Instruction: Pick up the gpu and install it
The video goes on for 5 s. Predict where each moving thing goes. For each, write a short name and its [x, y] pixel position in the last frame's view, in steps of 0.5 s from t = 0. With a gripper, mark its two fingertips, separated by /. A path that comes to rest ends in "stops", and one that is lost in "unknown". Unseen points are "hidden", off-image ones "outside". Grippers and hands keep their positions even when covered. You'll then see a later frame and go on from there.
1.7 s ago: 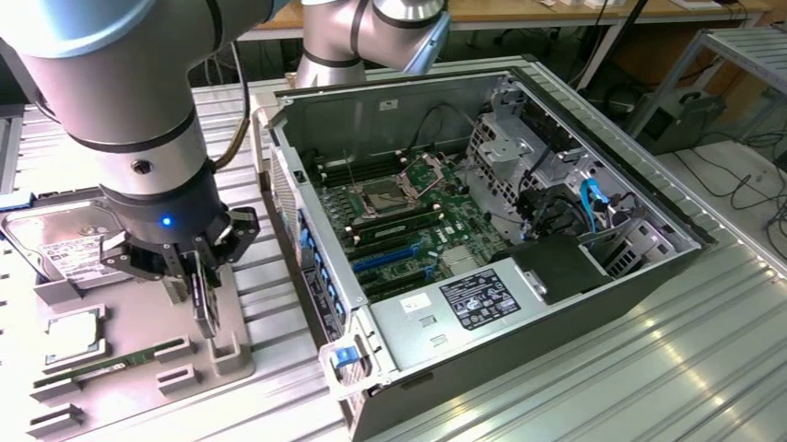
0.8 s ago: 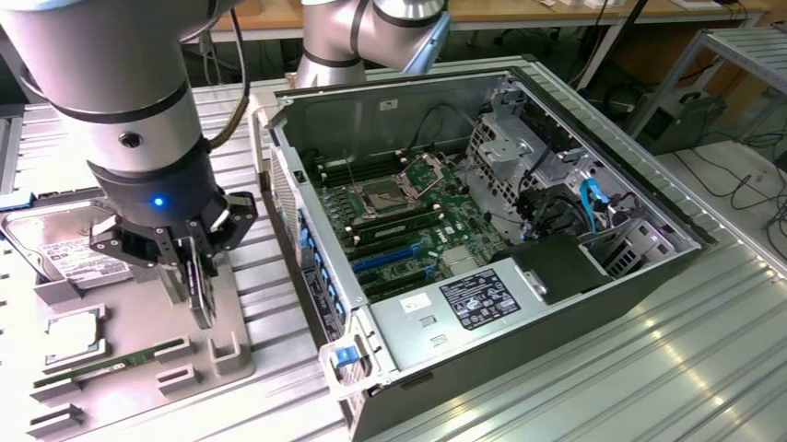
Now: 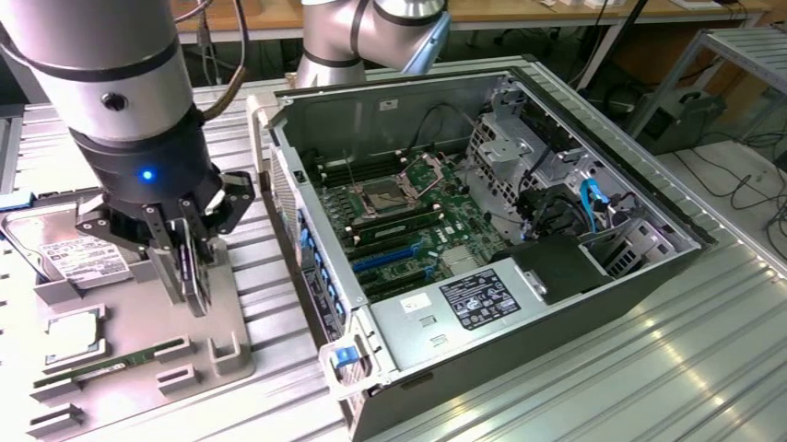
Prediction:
graphics card: [186, 257] [182, 247] [178, 235] [172, 221] [168, 205] [163, 189] [158, 173] [157, 167] [164, 166] [172, 165] [181, 165]
gripper: [205, 257]/[186, 261] [202, 247]/[182, 252] [198, 236]/[177, 240] [193, 220]/[171, 225] [187, 202]/[163, 206] [182, 188]/[157, 192] [178, 176]/[152, 180] [176, 172]/[150, 176] [183, 170]/[157, 175] [191, 169]/[166, 173] [198, 168]/[173, 172]

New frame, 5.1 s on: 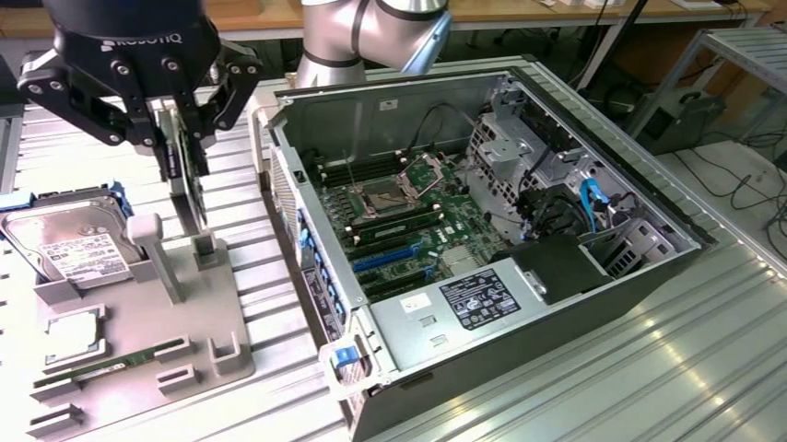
graphics card: [183, 165] [189, 163] [192, 162] [196, 160] [201, 159] [206, 158] [212, 157] [219, 156] [233, 153] [272, 147] [311, 141]
gripper: [200, 168]/[175, 172] [205, 167]/[180, 171] [208, 167]/[184, 171] [212, 166]/[187, 171] [217, 166]/[193, 170] [220, 165]/[196, 169] [225, 165]/[201, 169] [234, 163]/[211, 167] [240, 162]/[217, 166] [272, 158]/[250, 162] [330, 150]/[310, 153]

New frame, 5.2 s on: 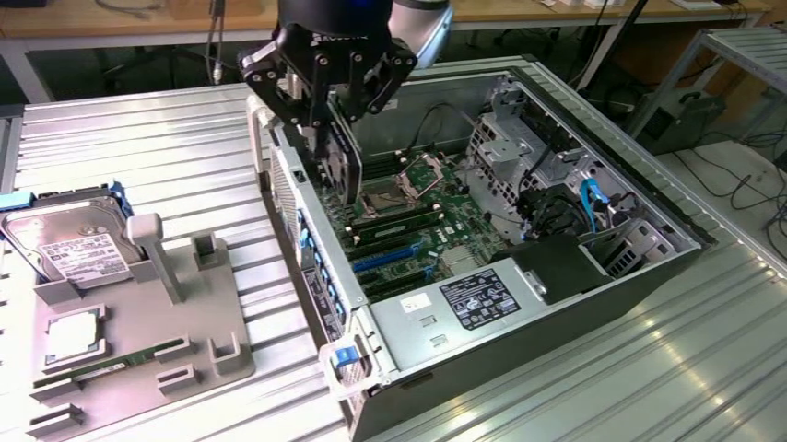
graphics card: [327, 139] [358, 133] [389, 128] [418, 123] [433, 121] [444, 119] [452, 117] [458, 116] stops
gripper: [340, 148]/[321, 152] [392, 141]/[375, 145] [410, 139]/[394, 142] [422, 138]/[406, 141] [436, 136]/[421, 139] [448, 134]/[433, 138] [459, 133]/[444, 136] stops

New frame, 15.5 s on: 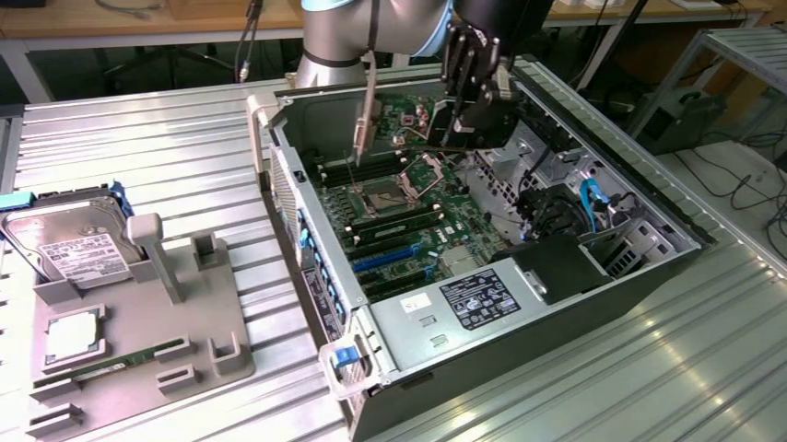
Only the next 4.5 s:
graphics card: [438, 122] [438, 124] [438, 126] [438, 128] [437, 133] [436, 138] [435, 143] [434, 149] [431, 156] [428, 163]
gripper: [448, 132]/[452, 143] [447, 132]/[453, 143] [446, 133]/[454, 144] [446, 133]/[454, 144] [446, 137]/[454, 148] [446, 140]/[454, 151] [444, 147]/[452, 158] [440, 155]/[448, 166] [438, 159]/[446, 170] [436, 166]/[443, 177]

